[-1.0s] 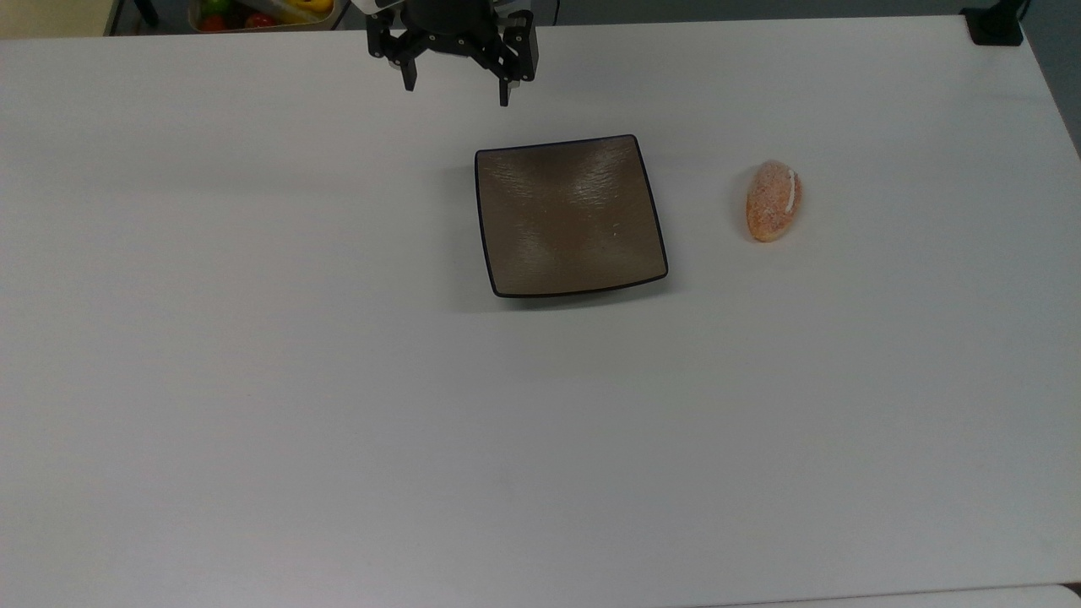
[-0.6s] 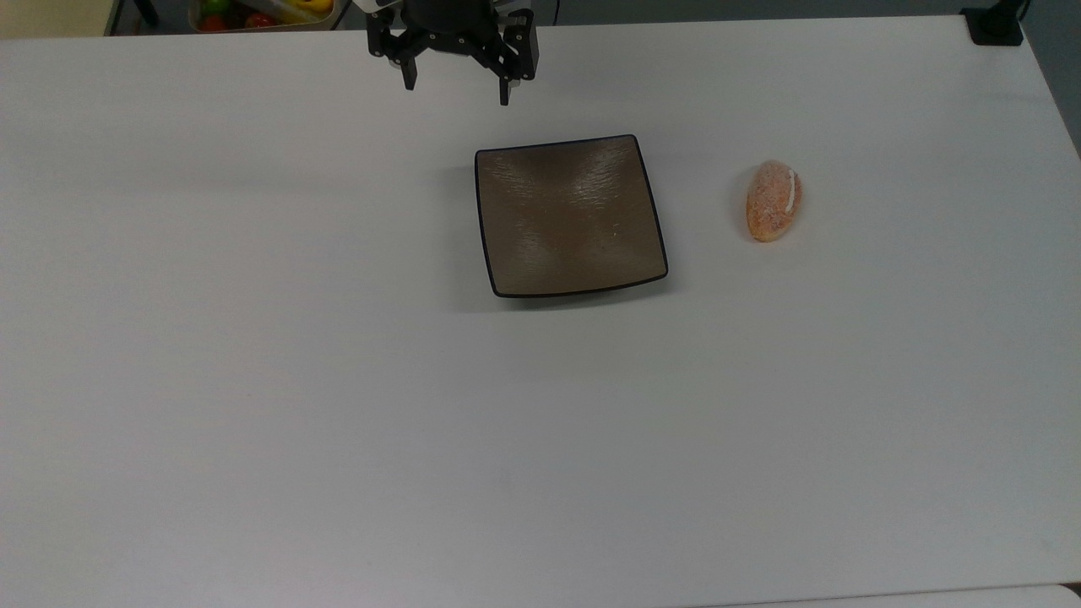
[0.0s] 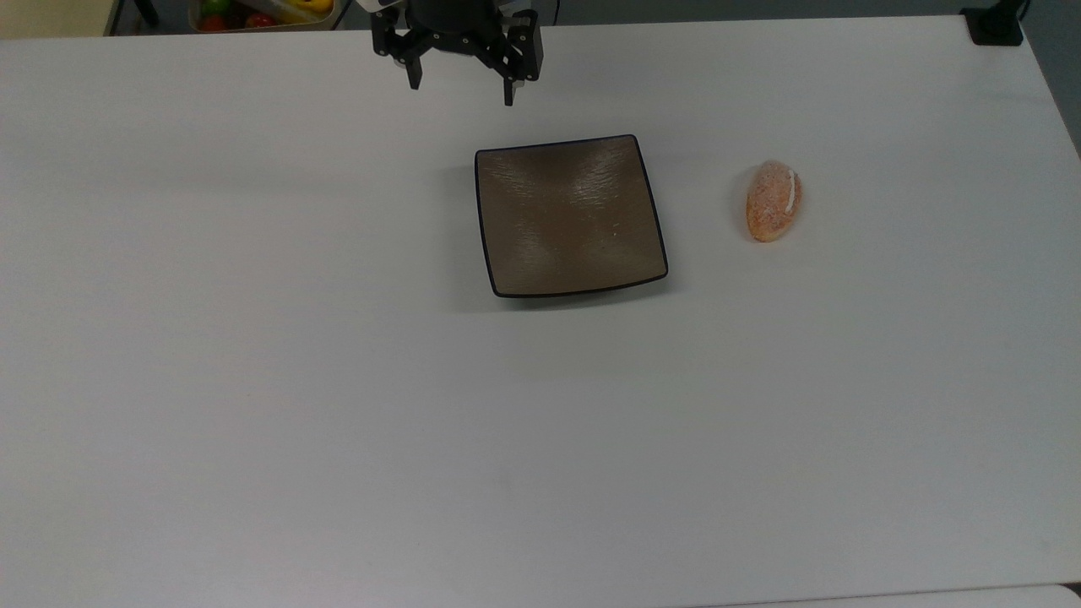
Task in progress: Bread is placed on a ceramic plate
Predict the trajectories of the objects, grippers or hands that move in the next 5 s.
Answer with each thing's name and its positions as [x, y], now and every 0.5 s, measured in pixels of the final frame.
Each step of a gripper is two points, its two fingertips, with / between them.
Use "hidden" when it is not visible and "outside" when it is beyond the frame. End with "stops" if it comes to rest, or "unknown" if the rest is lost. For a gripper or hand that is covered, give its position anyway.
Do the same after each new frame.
oval bread roll: [774, 201] [774, 201] [774, 201] [774, 201] [770, 202] [760, 204] [760, 204] [731, 183] [622, 186] [581, 210] [565, 217]
black two-finger gripper: [416, 88]/[508, 105] [526, 78]/[618, 93] [656, 80]/[749, 91] [726, 130]/[811, 137] [732, 174]/[801, 183] [738, 191]/[785, 199] [748, 189]/[784, 198] [720, 168]/[755, 179] [610, 171]/[645, 183] [558, 190]/[612, 204] [539, 183]/[618, 205]

